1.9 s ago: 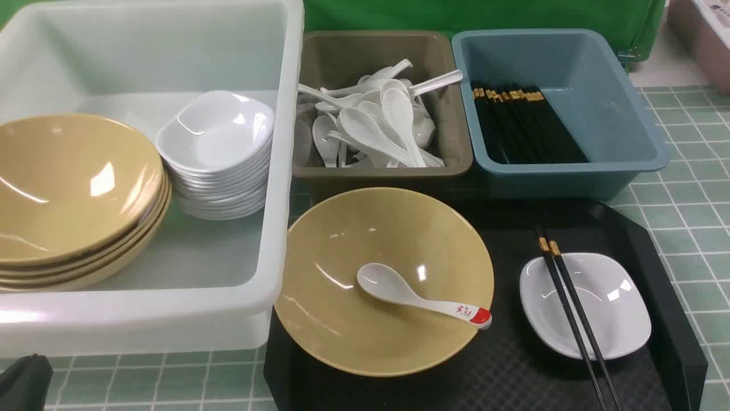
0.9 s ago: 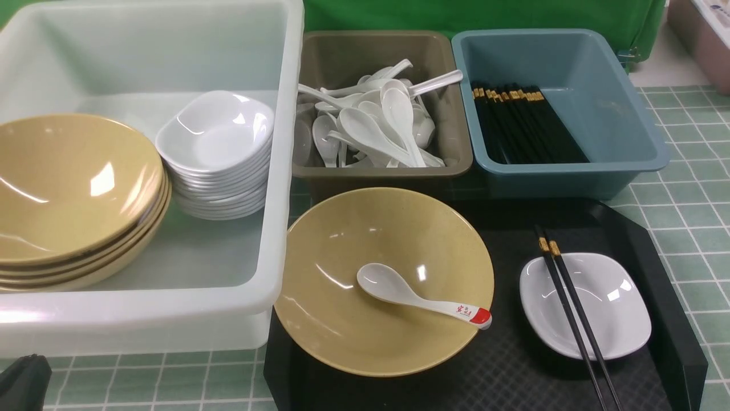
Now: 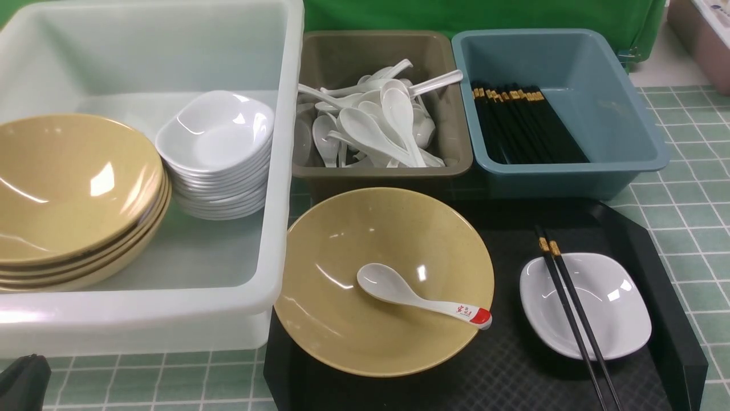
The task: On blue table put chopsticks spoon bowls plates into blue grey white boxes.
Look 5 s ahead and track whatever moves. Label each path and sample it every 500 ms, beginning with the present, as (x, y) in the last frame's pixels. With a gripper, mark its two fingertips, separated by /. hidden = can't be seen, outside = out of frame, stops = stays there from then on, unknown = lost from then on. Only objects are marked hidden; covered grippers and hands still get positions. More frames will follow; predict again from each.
pair of black chopsticks: (578, 320) (578, 320) (578, 320) (578, 320) (578, 320) (578, 320) (576, 296) (572, 258) (568, 219) (534, 87) (532, 81)
robot's left gripper: (40, 369)/(40, 369) (57, 345)/(57, 345) (81, 339)/(81, 339) (27, 264)/(27, 264) (72, 268)/(72, 268) (307, 289)/(307, 289) (321, 305)/(321, 305) (319, 293)/(319, 293) (348, 268)/(348, 268) (433, 160)/(433, 160) (421, 179)/(422, 179)
robot's right gripper: outside outside outside outside outside (619, 293)/(636, 284) (558, 315)/(596, 300) (553, 318)/(577, 310) (554, 278)/(566, 274) (507, 58)/(520, 54) (523, 44)/(534, 45)

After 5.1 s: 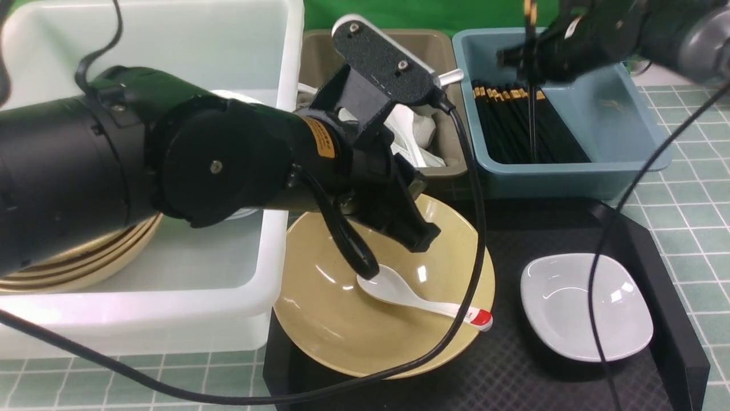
pair of black chopsticks: (532, 80) (523, 113) hidden hidden hidden (520, 126) stops
white spoon with red tip: (417, 297) (417, 297) (417, 297) (417, 297) (415, 220) (412, 93) (415, 59) (408, 98) (405, 114) stops
robot's left gripper: (417, 185)/(417, 185) (316, 185)/(316, 185) (172, 331)/(172, 332) (186, 342)/(186, 342) (188, 328)/(189, 328) (227, 291)/(227, 291) (253, 302)/(253, 303) (259, 296)/(259, 296) (291, 191)/(291, 191) (350, 183)/(350, 183) (333, 181)/(346, 190)
robot's right gripper: (516, 77)/(527, 77) (515, 98)/(550, 89) (421, 162)/(449, 128) (401, 314)/(417, 272) (412, 320)/(417, 308) (388, 138)/(396, 127) (394, 91)/(404, 86) (404, 90)/(432, 74) outside (605, 193)/(609, 190) (667, 260)/(671, 256)

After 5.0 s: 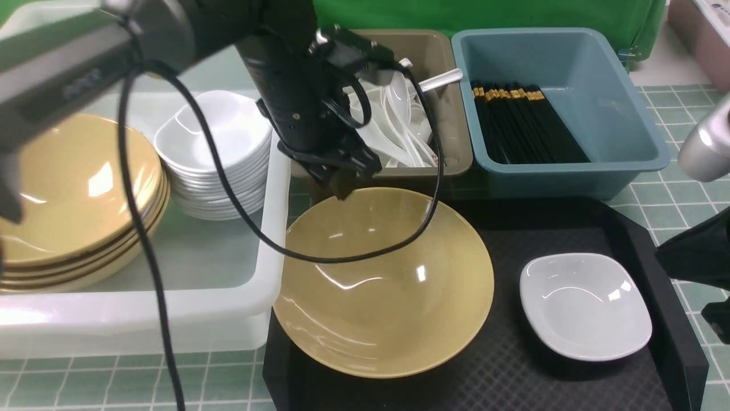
large tan bowl: (383, 282) (383, 282) (398, 290) (416, 301) (438, 306) (366, 135) (36, 120) (39, 172) (50, 178) stops
robot's left gripper: (333, 181)/(346, 190) (337, 172)/(366, 193) (364, 195)/(382, 218) (354, 225)/(371, 244) (378, 232)/(380, 234) (261, 67)/(261, 67) outside outside outside (163, 86)/(207, 87) (444, 242)/(480, 266)
robot's right gripper: (667, 260)/(671, 256) (661, 248)/(664, 244) (658, 244)/(662, 239) (657, 241)/(661, 237) (655, 214)/(659, 209) (485, 149)/(487, 143) (324, 176)/(327, 169) (321, 186)/(323, 180) (356, 160)/(358, 154) (479, 145)/(481, 140) (678, 254)/(682, 248)

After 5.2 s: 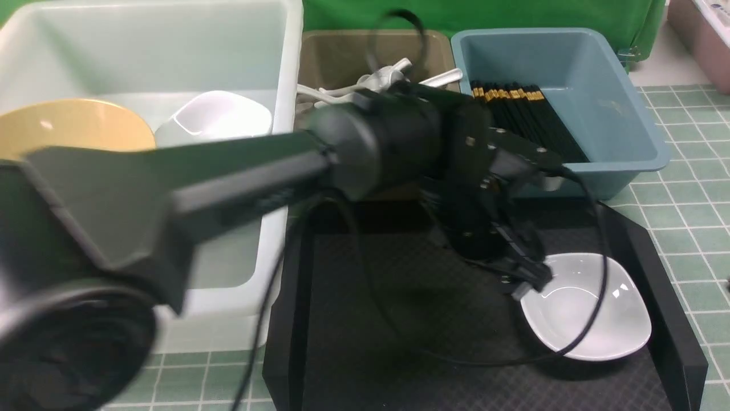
small white dish: (585, 306) (585, 306) (431, 175) (277, 44) (217, 75) (208, 115) (210, 123) stops
robot's left gripper: (483, 262)/(518, 289) (527, 274)/(559, 293) (529, 223)/(529, 223) outside (143, 73)/(144, 73) (148, 94)/(169, 94) outside (144, 135)/(144, 135) (160, 166)/(160, 166) (149, 126)/(149, 126) (19, 108)/(20, 108)
robot's right gripper: outside outside outside (498, 189)/(503, 180) (350, 212)/(354, 203) (370, 220)/(373, 209) (394, 202)/(399, 190) (408, 212)/(414, 199) (407, 211)/(412, 196) (407, 210)/(413, 195) (446, 154)/(455, 136)

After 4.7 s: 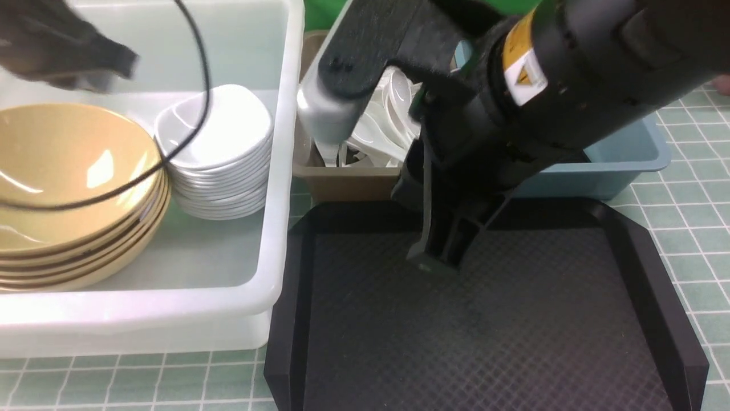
robot's left gripper: (102, 80)/(102, 80) outside outside outside outside outside outside outside outside (1, 310)/(1, 310) (42, 368)/(43, 368)
robot's right gripper: (407, 199)/(413, 183) (493, 170)/(503, 150) (690, 215)/(701, 190) (699, 214)/(711, 187) (700, 230)/(704, 222) outside outside stops

